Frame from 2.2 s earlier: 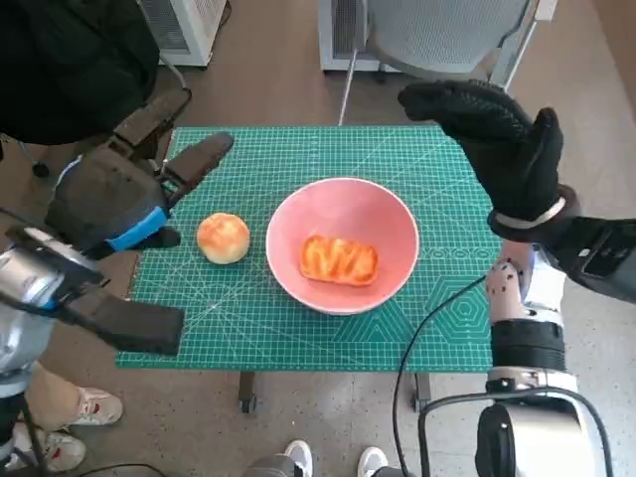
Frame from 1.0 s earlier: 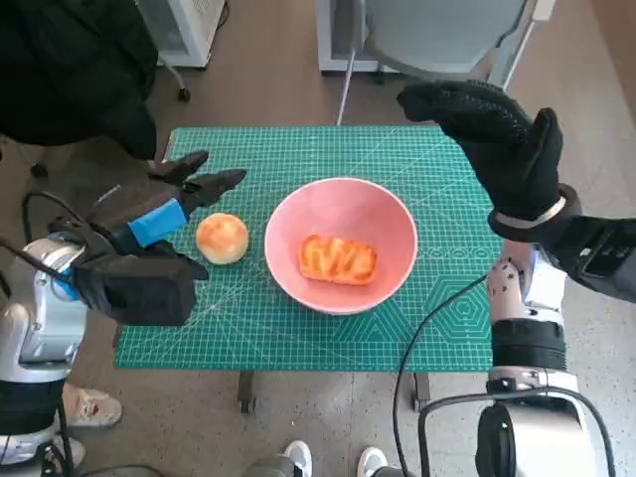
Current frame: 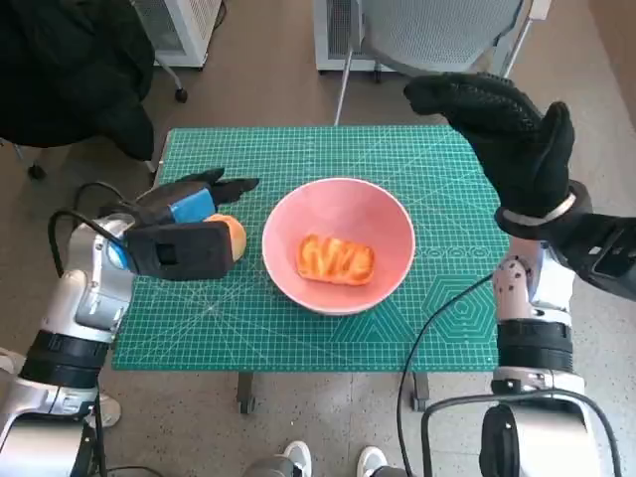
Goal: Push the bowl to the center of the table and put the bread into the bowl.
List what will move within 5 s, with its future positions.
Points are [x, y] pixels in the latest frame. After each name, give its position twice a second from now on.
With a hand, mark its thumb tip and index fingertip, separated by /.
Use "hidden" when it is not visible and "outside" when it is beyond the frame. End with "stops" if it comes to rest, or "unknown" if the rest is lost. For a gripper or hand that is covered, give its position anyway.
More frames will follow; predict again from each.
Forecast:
round bread bun: [223, 237] [223, 237] [223, 237] [223, 237] [223, 237] [223, 237] [216, 237] [214, 237] [213, 236] [210, 225] [210, 208]
left robot hand: [221, 262]/[257, 182] [221, 263]/[250, 192] [224, 264]/[246, 203] [225, 263]/[245, 208] [225, 262]/[244, 211] [225, 261]/[242, 214] [219, 257]/[236, 222] [217, 256]/[233, 224] [216, 255]/[232, 222] [213, 245]/[230, 212] [208, 230]/[231, 190]

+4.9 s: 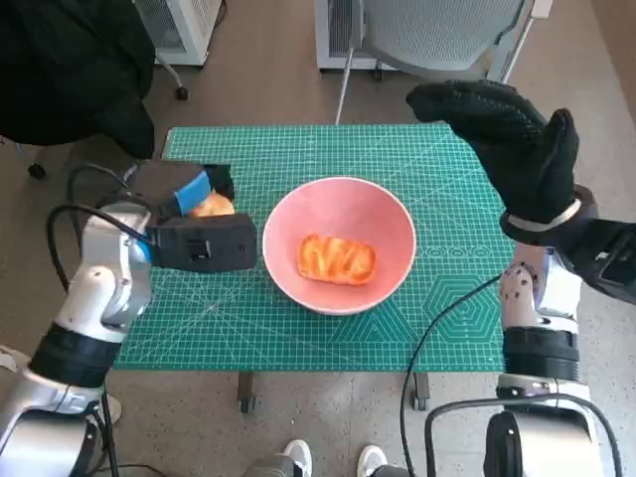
round bread bun: [209, 211] [213, 197] [234, 183] [287, 182] [298, 197] [280, 187] [338, 201] [350, 209] [353, 214] [345, 214] [345, 214]
left robot hand: [209, 233]/[230, 194] [207, 221]/[236, 175] [222, 208]/[259, 157] [278, 206]/[318, 160] [298, 215]/[329, 176] [303, 204]/[298, 164] [336, 209]/[372, 141] [335, 212]/[369, 142] [337, 216]/[371, 142] [336, 219]/[374, 141] [324, 192]/[354, 101]
right robot hand: [561, 112]/[409, 98] [559, 109]/[407, 97] [558, 107]/[406, 96] [563, 112]/[409, 98] [575, 110]/[415, 91] [583, 119]/[425, 96] [587, 123]/[429, 98] [578, 123]/[423, 100] [571, 123]/[419, 101] [569, 124]/[418, 102] [574, 117]/[421, 96]

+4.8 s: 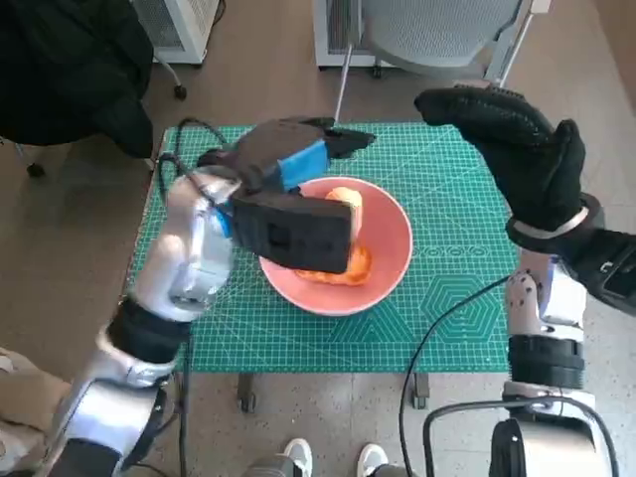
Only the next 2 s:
left robot hand: [330, 219]/[373, 137] [314, 152]/[326, 46] [274, 128]/[282, 21] [241, 113]/[248, 4] [240, 125]/[252, 12]
right robot hand: [568, 123]/[417, 102] [581, 107]/[425, 86] [585, 87]/[428, 60] [588, 69]/[429, 37] [589, 60]/[427, 29]

